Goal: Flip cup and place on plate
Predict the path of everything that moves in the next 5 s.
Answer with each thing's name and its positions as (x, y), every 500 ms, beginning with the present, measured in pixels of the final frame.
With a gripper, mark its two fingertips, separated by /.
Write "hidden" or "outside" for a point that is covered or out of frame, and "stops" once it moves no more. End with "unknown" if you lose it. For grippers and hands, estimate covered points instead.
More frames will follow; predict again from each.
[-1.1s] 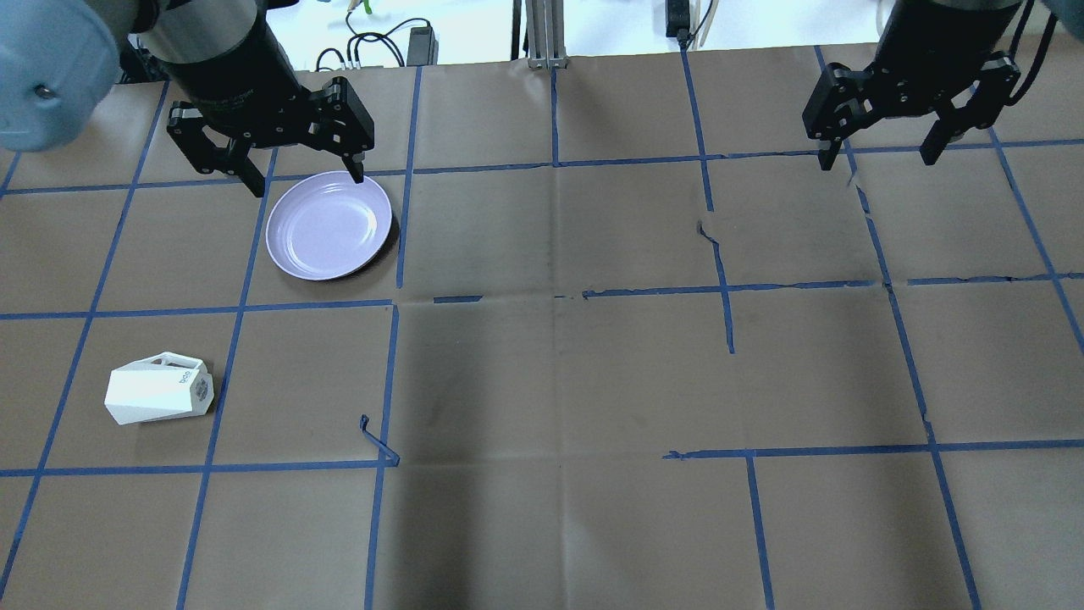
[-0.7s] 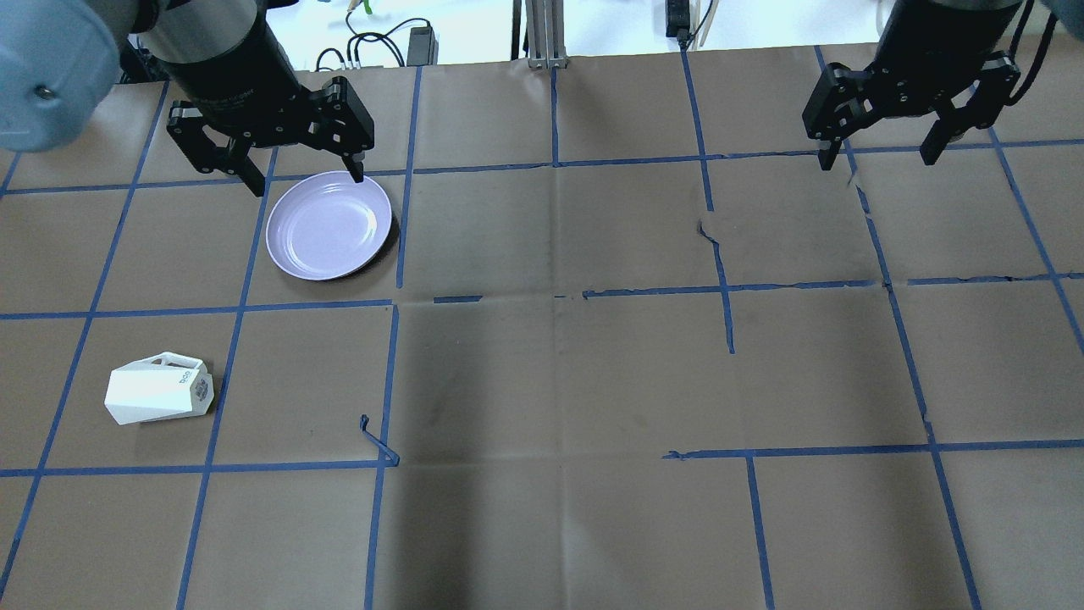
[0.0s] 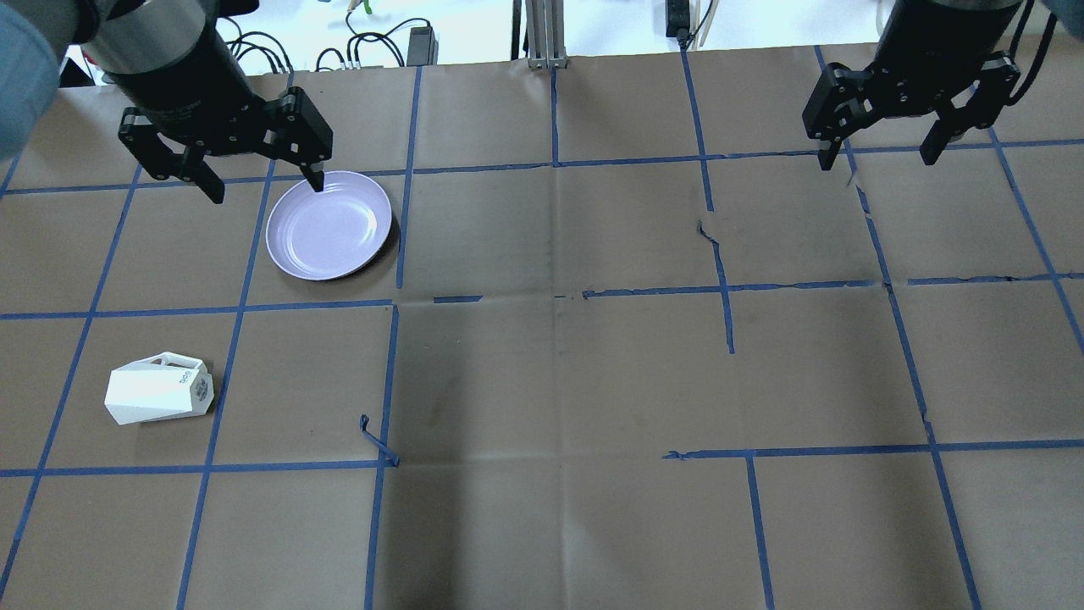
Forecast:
white faceted cup: (159, 390) (159, 390) (159, 390) (159, 390) (159, 390) (159, 390) (159, 390) (159, 390) (159, 390) (156, 388) (124, 365)
robot's left gripper: (227, 194)/(317, 184) (80, 218)/(169, 211) outside/(22, 256) outside (6, 366)/(7, 357) (80, 385)/(64, 377) (113, 392)/(85, 381) (128, 391)/(96, 377) (136, 388)/(107, 375) (130, 382)/(127, 381) (106, 371)/(105, 370)

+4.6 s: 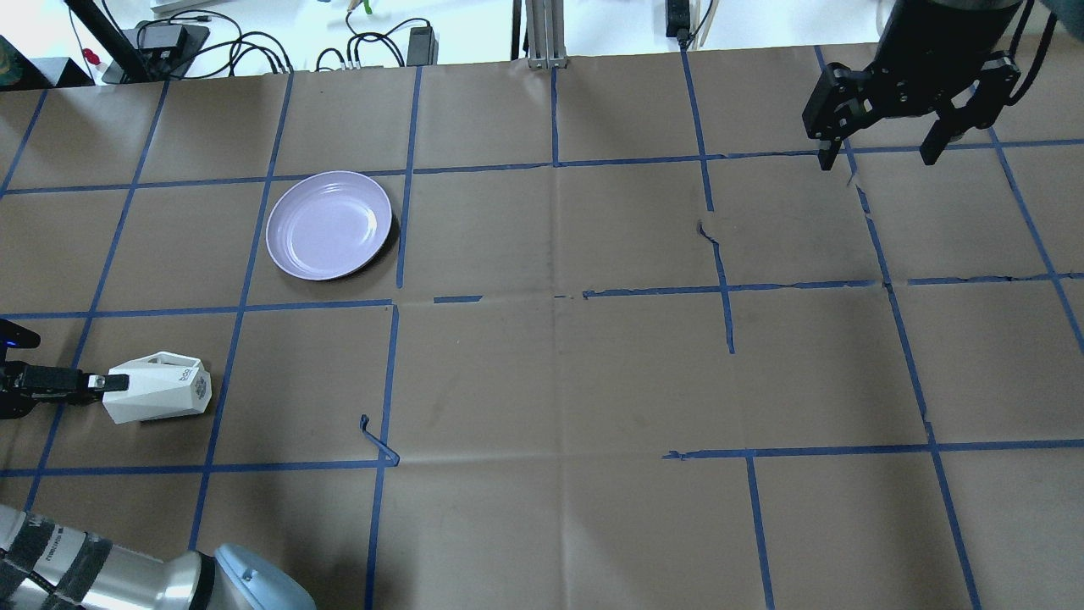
white faceted cup: (156, 388) (115, 359) (75, 329) (96, 271) (140, 220) (190, 171) (290, 124) (322, 170) (323, 193) (321, 214) (320, 222)
robot's left gripper: (128, 381)/(126, 380) (95, 366)/(94, 365) (44, 320)/(43, 319) (85, 248)/(86, 247) (164, 178)/(166, 178) (253, 123)/(255, 123) (313, 107)/(315, 107) (347, 157)/(349, 158) (346, 193)/(348, 194) (335, 209)/(341, 211) (302, 181)/(341, 191)

